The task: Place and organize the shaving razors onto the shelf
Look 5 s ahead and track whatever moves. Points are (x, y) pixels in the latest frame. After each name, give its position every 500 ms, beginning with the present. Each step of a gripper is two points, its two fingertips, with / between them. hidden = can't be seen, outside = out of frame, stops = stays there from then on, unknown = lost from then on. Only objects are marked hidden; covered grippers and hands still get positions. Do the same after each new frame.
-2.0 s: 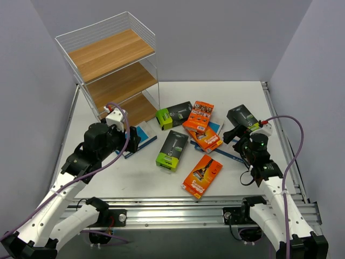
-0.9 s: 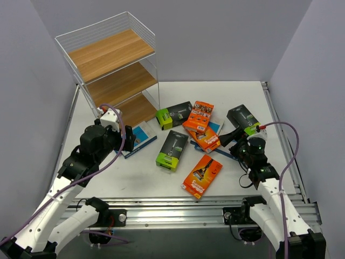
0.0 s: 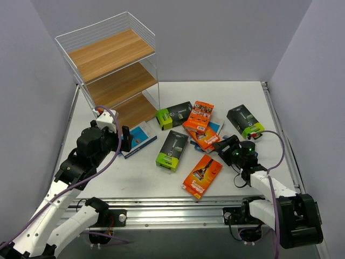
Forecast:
blue and white razor box: (135, 140) (135, 140) (135, 140) (135, 140) (135, 140) (136, 139) (139, 138) (141, 137) stops
robot's left gripper: (113, 131)/(132, 135) (112, 132)/(132, 135) (103, 139)/(120, 132) (106, 156)/(120, 145) (106, 155)/(119, 144) (110, 151)/(121, 141) (118, 145)/(120, 143) (122, 145)/(122, 145) (121, 151)/(124, 148) (122, 150)/(125, 148) (123, 146)/(123, 146)
robot's right gripper: (213, 144)/(219, 153) (208, 144)/(213, 153) (211, 134)/(219, 144) (211, 137)/(219, 147) (213, 137)/(221, 147) (214, 137)/(222, 148) (220, 138)/(227, 148) (220, 138)/(227, 147) (221, 140)/(228, 150) (220, 143)/(227, 152) (219, 143)/(227, 153)

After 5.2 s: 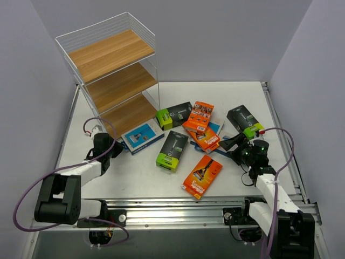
blue and white razor box: (142, 137) (145, 138) (147, 140) (148, 142) (149, 143) (147, 145) (145, 143) (142, 142) (143, 140) (151, 125) (153, 80)
robot's left gripper: (123, 144)/(123, 144) (134, 145)/(134, 145) (134, 145)/(134, 145) (138, 148)/(138, 148) (139, 152)/(139, 152) (138, 156)/(138, 156) (135, 159)/(135, 159) (129, 166)/(138, 161) (122, 161)/(135, 159) (128, 158)/(142, 158) (93, 131)/(114, 132)
robot's right gripper: (220, 142)/(227, 152) (204, 147)/(211, 153) (169, 159)/(178, 165) (154, 151)/(161, 159) (147, 152)/(153, 161) (144, 153)/(148, 161) (144, 151)/(146, 155) (142, 148)/(144, 151) (151, 145)/(153, 148) (163, 133)/(166, 135) (165, 90)/(170, 91)

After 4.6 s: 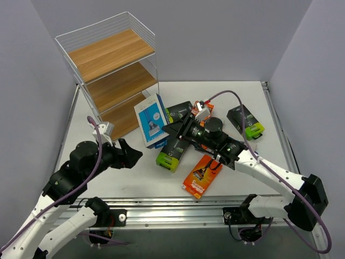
blue and white razor box: (153, 121) (150, 73) (131, 49) (128, 45) (126, 43) (131, 45) (135, 47) (136, 48) stops
robot's left gripper: (126, 151)/(141, 153) (91, 133)/(113, 134) (100, 138)/(121, 141) (105, 138)/(125, 142) stops
robot's right gripper: (163, 127)/(167, 129) (164, 79)/(168, 81) (144, 54)/(148, 56) (136, 53)/(139, 56) (136, 48)/(139, 53) (138, 44)/(143, 52) (147, 43)/(153, 52) (146, 49)/(154, 60) (148, 50)/(158, 63) (152, 56)/(162, 68) (155, 61)/(162, 70)

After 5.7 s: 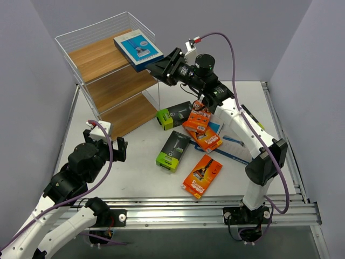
blue and white razor box: (139, 50) (138, 50) (137, 48) (135, 46) (133, 43) (131, 41) stops
robot's right gripper: (147, 67)/(150, 72) (145, 68)/(147, 71) (145, 65)/(145, 66) (142, 64)/(142, 65) (141, 61)/(141, 62) (138, 58)/(138, 59) (136, 56)/(137, 57) (136, 57)/(137, 60) (136, 56)/(141, 67) (146, 66)/(152, 77) (177, 109)/(193, 115)

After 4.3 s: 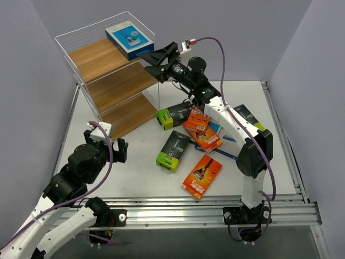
robot's right gripper: (141, 55)/(145, 67) (165, 99)/(178, 106) (203, 137)/(209, 140) (206, 153)/(209, 156) (205, 153)/(207, 156) (206, 153)/(208, 156) (206, 150)/(208, 153) (206, 149)/(209, 152) (205, 148)/(209, 152) (203, 145)/(207, 149) (202, 146)/(204, 148)

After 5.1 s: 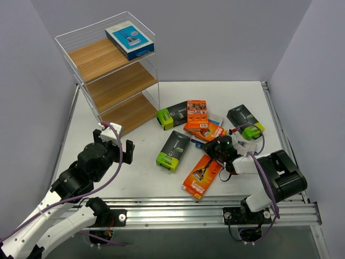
blue and white razor box: (208, 130) (209, 126) (206, 128) (193, 121) (182, 110) (173, 100) (163, 88) (149, 71) (127, 61) (107, 67) (105, 67)
orange razor box with barcode: (197, 115) (190, 112) (182, 110) stops
orange razor box: (205, 131) (199, 125) (190, 124) (187, 120) (185, 117) stops
robot's left gripper: (114, 138)/(134, 145) (114, 138)/(134, 145) (113, 138)/(133, 145) (112, 138)/(132, 144) (111, 138)/(131, 144) (110, 138)/(130, 143) stops
robot's right gripper: (202, 146)/(204, 148) (203, 137)/(204, 138) (202, 131)/(203, 132) (194, 122)/(194, 122) (182, 114)/(182, 114) (175, 112)/(176, 113) (169, 95)/(169, 95) (157, 74)/(157, 74) (135, 73)/(135, 73) (116, 76)/(116, 76) (116, 73)/(116, 73)

